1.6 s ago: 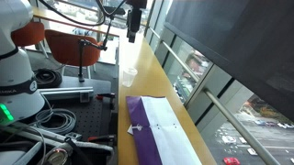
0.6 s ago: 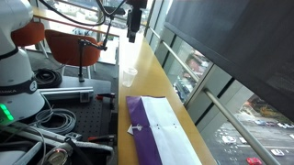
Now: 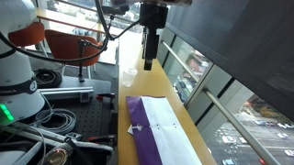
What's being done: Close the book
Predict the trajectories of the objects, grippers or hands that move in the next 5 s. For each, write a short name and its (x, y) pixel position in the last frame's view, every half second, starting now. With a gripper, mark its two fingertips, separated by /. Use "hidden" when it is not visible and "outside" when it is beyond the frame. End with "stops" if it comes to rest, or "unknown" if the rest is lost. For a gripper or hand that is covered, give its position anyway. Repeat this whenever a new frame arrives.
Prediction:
gripper: (147, 69)/(145, 60) (177, 96)/(172, 81) (211, 131)/(199, 109) (215, 159)/(203, 133) outside/(195, 150) outside/(196, 156) outside/(199, 163) outside/(196, 153) outside/(196, 147) outside/(197, 152) outside/(189, 153)

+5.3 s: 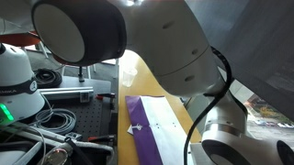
purple folder book with white pages: (157, 129) (156, 127) (158, 125) (162, 136) (167, 148) (171, 157) (169, 142) (167, 134) (165, 136) (164, 139) (164, 139)
gripper: outside/(189, 154) outside/(190, 160) (194, 155)/(194, 155) (208, 146)/(208, 146) (233, 148)/(233, 148) (229, 131)/(228, 131) (210, 110)/(210, 110) (197, 105)/(197, 104) (191, 98)/(181, 95) (203, 76)/(185, 68) (199, 73)/(184, 60)

